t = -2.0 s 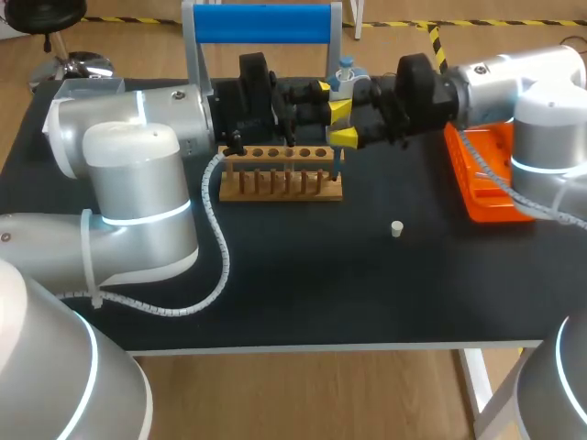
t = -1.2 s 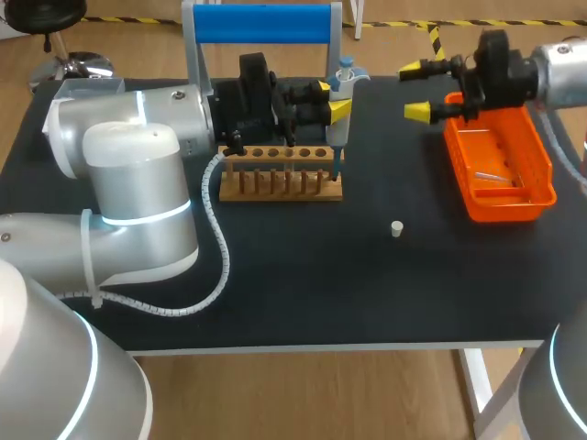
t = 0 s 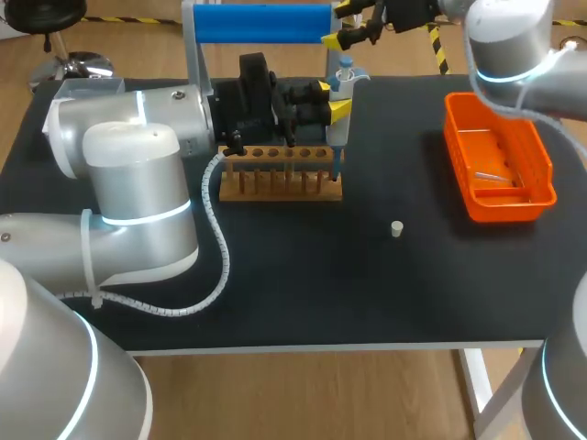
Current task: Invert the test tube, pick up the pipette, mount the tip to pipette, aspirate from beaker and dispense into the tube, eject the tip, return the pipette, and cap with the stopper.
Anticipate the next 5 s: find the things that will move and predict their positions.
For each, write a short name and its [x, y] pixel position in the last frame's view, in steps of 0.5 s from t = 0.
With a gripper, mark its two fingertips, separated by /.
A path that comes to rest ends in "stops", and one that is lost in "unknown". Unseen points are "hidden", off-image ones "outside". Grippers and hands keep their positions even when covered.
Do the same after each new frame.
white and blue pipette: [341, 114] [341, 114] [341, 114] [341, 114] [311, 105] [262, 98] [230, 84] [223, 62] [224, 43] [224, 34] [223, 28]
robot's left gripper: [346, 92]/[351, 101] [346, 92]/[351, 101] [346, 92]/[351, 101] [346, 92]/[351, 101] [330, 89]/[336, 98] [257, 75]/[265, 81] [229, 66]/[240, 71] [220, 41]/[231, 44] [221, 28]/[232, 30] [218, 22]/[230, 24] [215, 16]/[227, 18]
robot's right gripper: [321, 42]/[331, 16] [304, 37]/[314, 11] [298, 38]/[309, 11] stops

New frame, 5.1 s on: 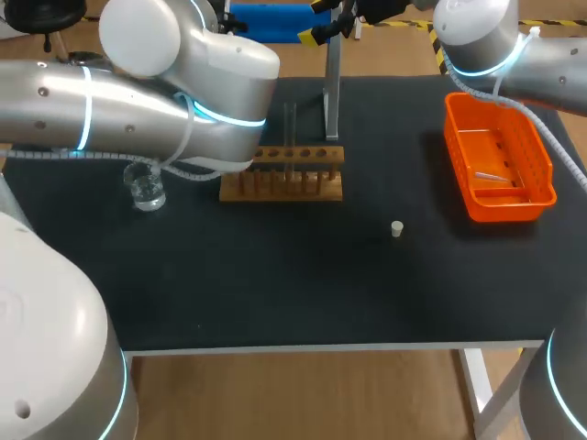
white and blue pipette: [223, 27] hidden hidden hidden hidden hidden hidden hidden [221, 43] stops
robot's left gripper: [216, 16]/[227, 18] [215, 15]/[227, 16] [216, 14]/[228, 16] [218, 20]/[229, 21] [217, 23]/[231, 24] [205, 12]/[249, 17] [227, 9]/[271, 21] [244, 28]/[280, 54] [258, 55]/[280, 86] [269, 73]/[281, 103] [277, 80]/[286, 110]

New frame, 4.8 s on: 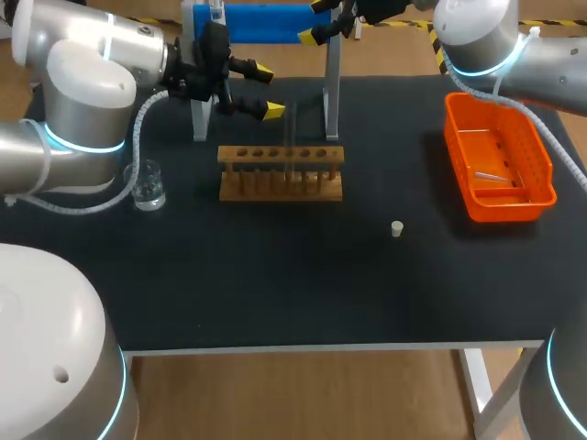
robot's left gripper: [274, 78]/[283, 108] [282, 85]/[291, 115] [290, 96]/[299, 127] [294, 105]/[305, 135] [297, 110]/[308, 140] stops
robot's right gripper: [298, 38]/[309, 12] [298, 38]/[309, 12] [298, 38]/[309, 12] [298, 38]/[309, 12] [298, 38]/[309, 12] [298, 38]/[309, 12] [298, 38]/[309, 12] [298, 38]/[309, 12] [314, 54]/[325, 30] [375, 95]/[385, 69] [426, 151]/[437, 120]

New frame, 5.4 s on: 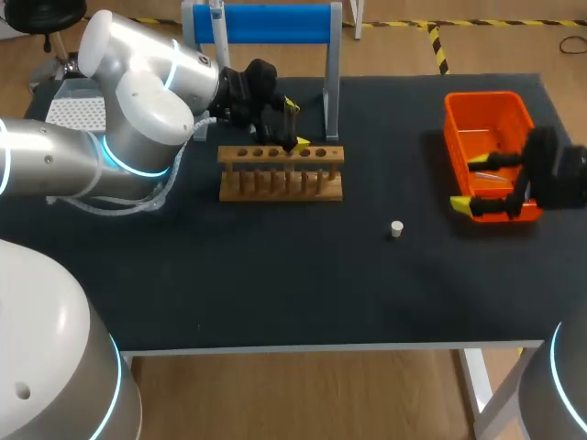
robot's right gripper: [449, 199]/[463, 167] [441, 228]/[457, 195] [426, 230]/[442, 200] [410, 238]/[425, 207] [400, 242]/[415, 211] [394, 243]/[411, 213] [388, 244]/[405, 215] [386, 239]/[399, 217] [385, 236]/[396, 219] stops

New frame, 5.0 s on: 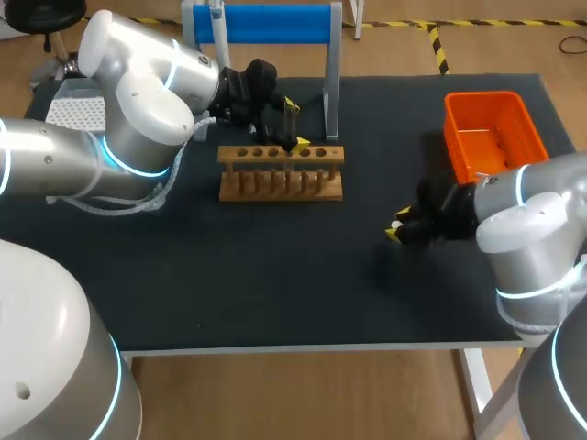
small white stopper: [396, 228] [396, 228] [392, 209] [381, 175] [359, 132] [336, 95] [315, 88] [306, 87] [301, 90] [296, 94] [292, 98]
robot's right gripper: [386, 234]/[394, 221] [388, 230]/[392, 224] [385, 222]/[388, 216] [376, 173]/[379, 167] [358, 126]/[360, 119] [327, 99]/[328, 92] [307, 90]/[307, 84] [299, 90]/[298, 83] [291, 91]/[291, 85] [285, 94]/[285, 87] [284, 101]/[284, 95]

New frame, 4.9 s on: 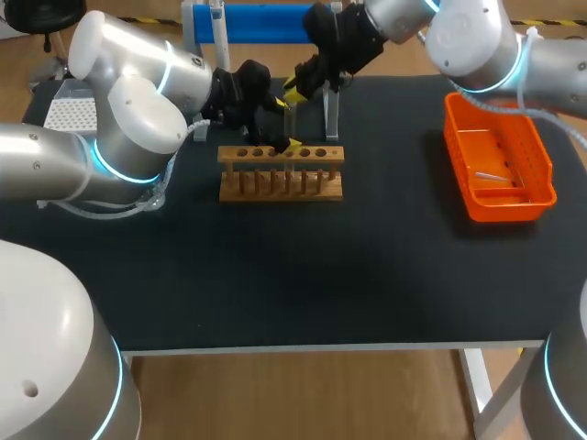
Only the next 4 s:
robot's right gripper: [284, 100]/[284, 94] [284, 104]/[283, 98] [282, 97]/[282, 91] [282, 99]/[281, 93] [283, 106]/[283, 100] [285, 118]/[285, 106] [303, 117]/[301, 90] [308, 98]/[308, 96] [294, 94]/[294, 94]

